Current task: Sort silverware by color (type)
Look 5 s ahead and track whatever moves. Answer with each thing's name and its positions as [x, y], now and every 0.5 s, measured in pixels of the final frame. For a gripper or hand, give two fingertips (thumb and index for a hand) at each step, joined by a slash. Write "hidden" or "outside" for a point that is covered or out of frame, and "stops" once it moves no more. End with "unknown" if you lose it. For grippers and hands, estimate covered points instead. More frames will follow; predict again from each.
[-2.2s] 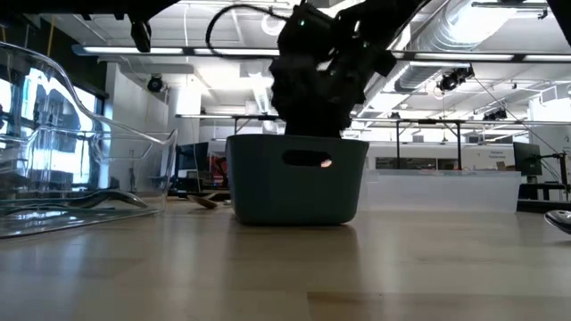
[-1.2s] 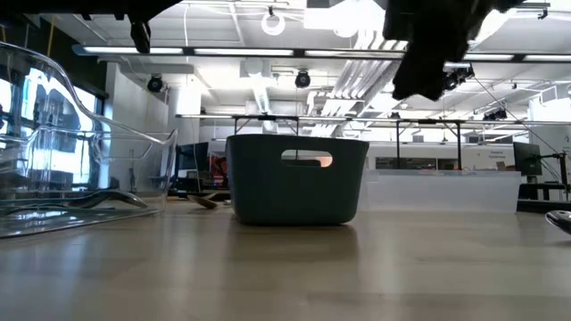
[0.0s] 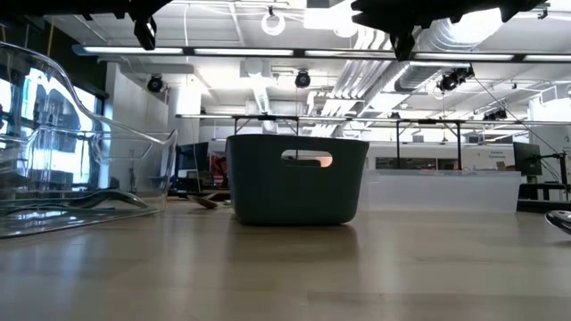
robot's right gripper: [352, 11]/[352, 19] [351, 10]/[351, 10] [351, 11]/[351, 11] [352, 9]/[352, 9] [352, 9]/[352, 9] [352, 9]/[351, 21] [354, 13]/[354, 36] [356, 8]/[355, 33] outside/[515, 42] outside outside

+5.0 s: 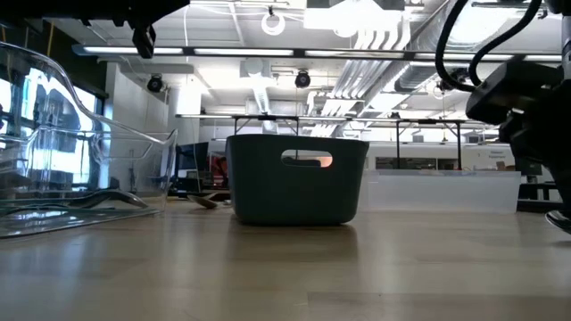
metal spoon with green handle: [561, 221] [560, 223] [524, 177] [391, 77] [318, 21] [309, 11] [296, 33] [285, 120] hidden hidden hidden
person's hand: outside outside outside [537, 137]/[528, 138] [501, 140]/[494, 141] [452, 144]/[443, 146] [405, 143]/[396, 145] outside outside outside outside
robot's left gripper: outside [190, 3]/[190, 3] outside outside outside outside outside outside outside outside outside
robot's right gripper: outside outside [543, 218]/[544, 219] [357, 67]/[357, 68] outside outside outside [271, 106]/[271, 106] [275, 170]/[275, 170] [276, 185]/[276, 185] [268, 179]/[276, 185]

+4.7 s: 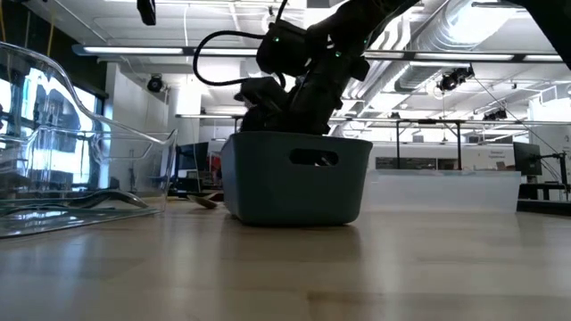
person's hand: outside outside [155, 126]/[150, 134] [146, 125]/[141, 132] [144, 126]/[139, 130] [144, 126]/[138, 129] [144, 125]/[139, 129] [142, 122]/[140, 129] stops
robot's left gripper: outside outside outside outside outside outside outside outside outside [198, 32]/[203, 18] [183, 136]/[193, 133]
robot's right gripper: [272, 182]/[272, 182] [268, 174]/[281, 185] [354, 116]/[359, 127] [334, 22]/[334, 41] outside outside stops

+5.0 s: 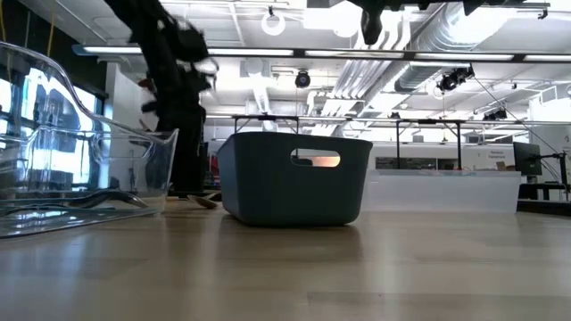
slim light wooden utensil: [194, 198] [193, 198] [192, 198] [191, 198] [178, 167] [189, 106] [206, 37] [220, 22] [263, 21] [295, 18] [307, 18]
robot's left gripper: [183, 136]/[193, 133] [177, 186]/[186, 186] [172, 202]/[180, 203] [172, 204]/[173, 204] [186, 178]/[187, 177] [230, 56]/[230, 55] [215, 9]/[215, 7] [221, 9]/[221, 7] [273, 7]/[273, 6] outside outside
robot's right gripper: outside outside outside outside outside outside outside outside [298, 3]/[298, 14] outside/[297, 26] outside/[297, 23]

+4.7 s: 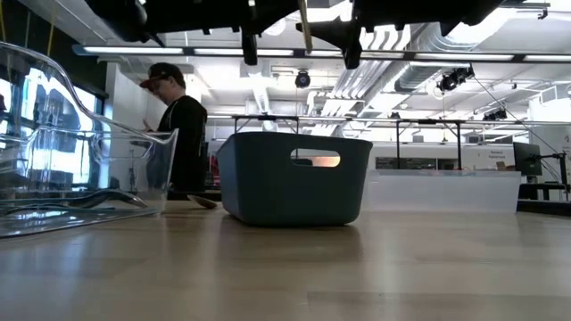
slim light wooden utensil: [304, 19] [308, 18] [312, 18] [356, 23] [375, 30] [369, 30] hidden hidden hidden hidden hidden
robot's left gripper: outside [309, 1]/outside [309, 5]/outside [259, 17]/outside [212, 18]/[209, 1] [210, 10]/[210, 10] stops
robot's right gripper: outside/[297, 26] [297, 8]/[297, 16] [298, 7]/[298, 13] [339, 11]/[339, 16] [367, 19]/[367, 23] [353, 18]/[353, 22] [400, 108]/[401, 109] [423, 175]/[424, 175] [417, 206]/[418, 206] [414, 207]/[418, 206] [422, 187]/[424, 188]

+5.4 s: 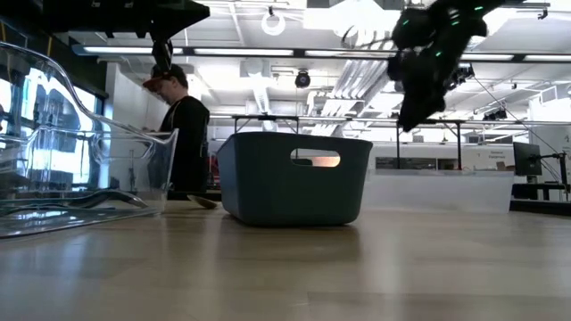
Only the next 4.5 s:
robot's left gripper: [211, 13]/[211, 13] [211, 14]/[211, 14] [211, 14]/[211, 14] [211, 14]/[211, 14] [211, 14]/[211, 14] [211, 32]/[210, 21] [218, 56]/[219, 40] [230, 140]/[239, 135] [221, 202]/[232, 201] [223, 211]/[228, 212]
robot's right gripper: [402, 126]/[406, 132] [382, 28]/[379, 49] [381, 25]/[378, 37] [379, 28]/[379, 28] [379, 26]/[379, 26] [379, 26]/[379, 26] [379, 26]/[379, 26] [379, 27]/[379, 27] [380, 32]/[380, 32] [381, 32]/[381, 32]

